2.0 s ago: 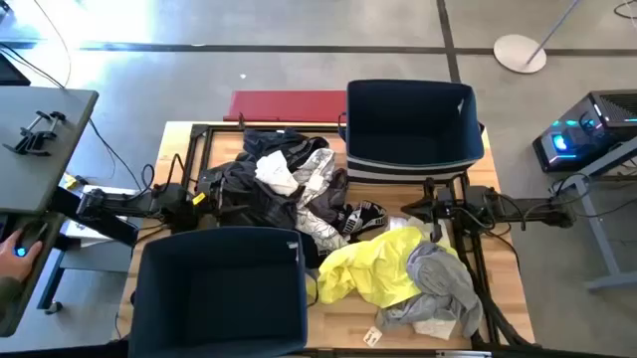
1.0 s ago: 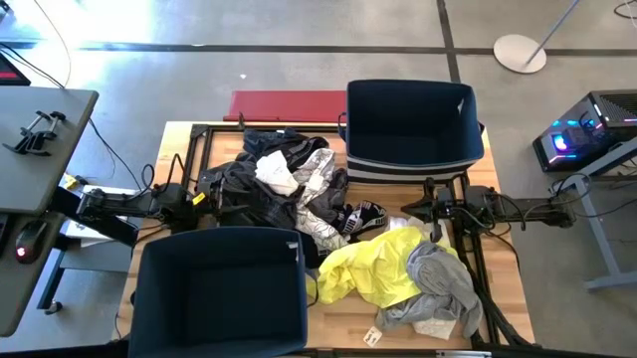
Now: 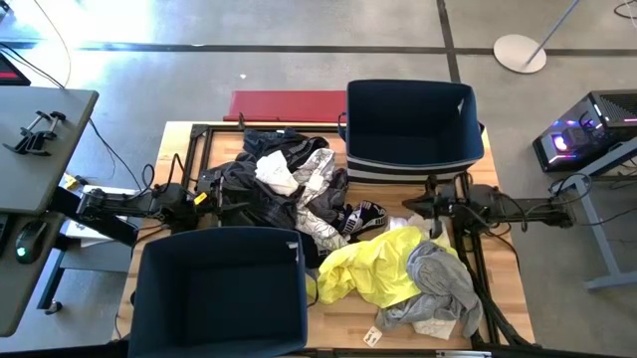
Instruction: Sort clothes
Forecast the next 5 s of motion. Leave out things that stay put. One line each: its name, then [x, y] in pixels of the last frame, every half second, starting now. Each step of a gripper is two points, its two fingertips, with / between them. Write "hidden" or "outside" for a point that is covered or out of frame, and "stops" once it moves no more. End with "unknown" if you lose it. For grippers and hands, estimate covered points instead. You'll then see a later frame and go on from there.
yellow shirt: [376, 266] [376, 266] [376, 266] [376, 266] [374, 267] [372, 267] [382, 211] [408, 93] [444, 111] [424, 129] [404, 146]
robot's left gripper: [250, 193]/[249, 205] [248, 190]/[248, 202] [247, 189]/[245, 199] [246, 184]/[246, 194] [245, 181]/[243, 188] [245, 183]/[243, 190] [237, 169]/[236, 178] [243, 171]/[244, 180] stops
robot's right gripper: [403, 201]/[403, 201] [435, 158]/[435, 158] [405, 190]/[405, 190] [391, 232]/[392, 227] [367, 261]/[367, 248] [374, 259]/[374, 258] [383, 167]/[383, 167] [496, 20]/[497, 20] [438, 36]/[439, 35] [451, 14]/[451, 13] [418, 119]/[418, 119]

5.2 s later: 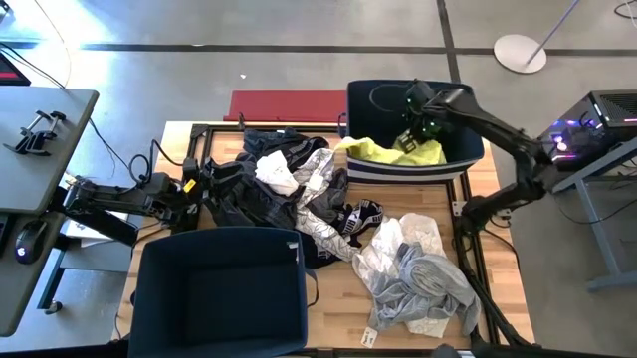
light grey shirt: [424, 288] [424, 288] [424, 288] [424, 288] [424, 289] [422, 289] [438, 242] [465, 165] [493, 87] [451, 82] [402, 139]
robot's right gripper: [417, 140]/[417, 140] [423, 132]/[433, 128] [395, 118]/[400, 108] [394, 193]/[391, 182] [426, 276]/[425, 264] [417, 273]/[418, 272] [422, 255]/[422, 255] [464, 104]/[464, 104] [529, 24]/[529, 24] [487, 10]/[487, 10] [436, 113]/[436, 113]

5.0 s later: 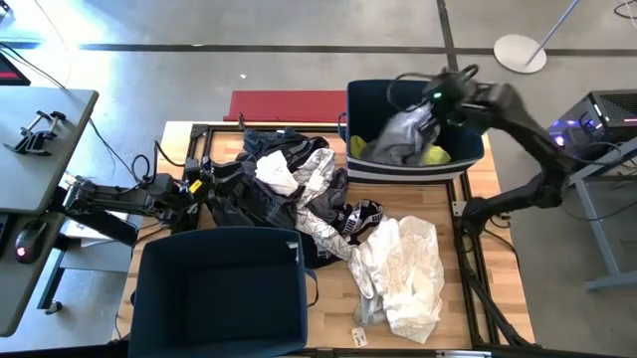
large white garment: [401, 272] [401, 272] [401, 272] [401, 272] [400, 273] [387, 245] [392, 157] [411, 100] [420, 121] [406, 145] [407, 144]
small grey garment with tag: [372, 300] [372, 300] [372, 300] [372, 300] [371, 300] [371, 287] [375, 266] [377, 254] stops
robot's left gripper: [242, 165]/[244, 174] [242, 165]/[245, 174] [242, 165]/[244, 173] [242, 165]/[245, 173] [248, 163]/[251, 175] [245, 142]/[250, 157] [260, 145]/[265, 161] [262, 146]/[267, 162] [262, 146]/[267, 162] [262, 142]/[266, 154] [255, 129]/[264, 134]
robot's right gripper: [436, 113]/[436, 113] [412, 155]/[419, 151] [406, 142]/[412, 132] [398, 261]/[397, 249] [384, 253]/[386, 243] [378, 213]/[379, 212] [397, 137]/[397, 137] outside [410, 113]/[410, 113] [407, 169]/[412, 166] [411, 108]/[420, 103]

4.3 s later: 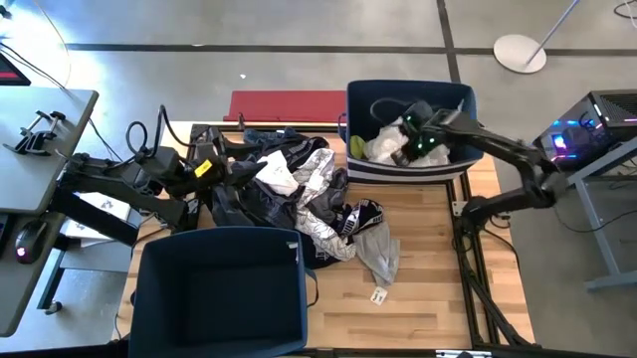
large charcoal garment: [248, 198] [248, 198] [248, 198] [248, 198] [248, 198] [247, 198] [247, 199] [244, 172] [240, 128] [209, 107] [229, 220]
small white cloth: [276, 173] [276, 173] [276, 173] [276, 173] [276, 173] [277, 173] [279, 173] [290, 171] [306, 167] stops
robot's left gripper: [262, 146]/[267, 161] [263, 127]/[270, 138] [238, 142]/[250, 149] [230, 155]/[243, 164] [229, 171]/[244, 181] [225, 187]/[238, 197] [237, 196]/[239, 198] [237, 164]/[238, 164] [214, 78]/[214, 78] [111, 10]/[111, 10] [139, 143]/[139, 143]
robot's right gripper: [405, 157]/[407, 156] [403, 141]/[412, 136] [419, 81]/[428, 75] [398, 120]/[405, 112] [388, 124]/[395, 115] [386, 131]/[392, 122] [384, 136]/[390, 126] [383, 135]/[389, 125] [377, 121]/[382, 111] [376, 120]/[382, 110] [376, 112]/[382, 101]

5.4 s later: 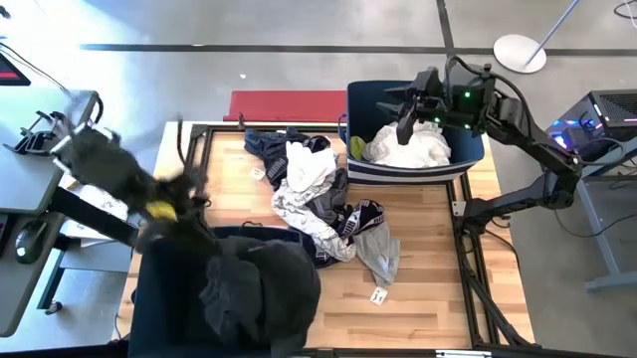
large charcoal garment: [261, 290] [244, 298] stops
navy underwear with lettered waistband: [342, 230] [342, 230] [342, 230] [342, 230] [342, 230] [342, 230] [342, 230] [341, 232] [341, 233] [344, 216] [356, 176]
white patterned garment: [311, 214] [311, 214] [311, 214] [311, 214] [311, 214] [311, 214] [311, 214] [311, 215] [311, 216] [312, 220] [318, 230]
robot's left gripper: [222, 251]/[222, 251] [218, 318]/[218, 318] [241, 328]/[241, 328] [251, 301]/[251, 301] [223, 303]/[225, 305] [231, 274]/[238, 271] [276, 183]/[276, 194] [273, 200]/[273, 214] [277, 204]/[278, 216] [280, 207]/[282, 218] [302, 202]/[302, 216]
robot's right gripper: [379, 104]/[385, 93] [379, 98]/[386, 86] [383, 114]/[388, 102] [409, 116]/[414, 103] [422, 116]/[427, 102] [397, 131]/[399, 118] [378, 194]/[376, 182] [345, 234]/[345, 223] [346, 228]/[347, 224] [355, 205]/[355, 205] [378, 139]/[378, 139]

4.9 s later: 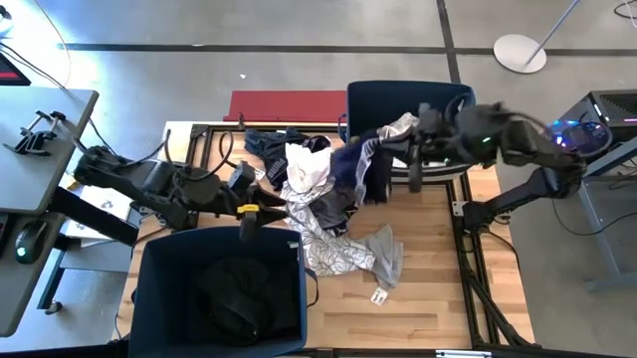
navy underwear with lettered waistband: [360, 173] [338, 187] [342, 197] [330, 210] [294, 227] [258, 243] [237, 261] [237, 281] [237, 300] [241, 301] [245, 298]
robot's left gripper: [289, 204]/[291, 215] [306, 143]/[312, 169] [348, 176]/[347, 201] [361, 196]/[359, 209] [316, 173]/[316, 173] [241, 165]/[241, 165] [248, 300]/[248, 300] [242, 300]/[244, 304] [245, 295]/[255, 304] [240, 289]/[241, 293] [207, 296]/[211, 307]
robot's right gripper: [377, 146]/[377, 146] [361, 151]/[361, 151] [341, 174]/[341, 174] [344, 168]/[344, 168] [361, 171]/[356, 157] [390, 150]/[386, 130] [367, 125]/[372, 105] [356, 119]/[362, 100] [364, 161]/[365, 145] [358, 218]/[357, 204] [343, 227]/[348, 217]

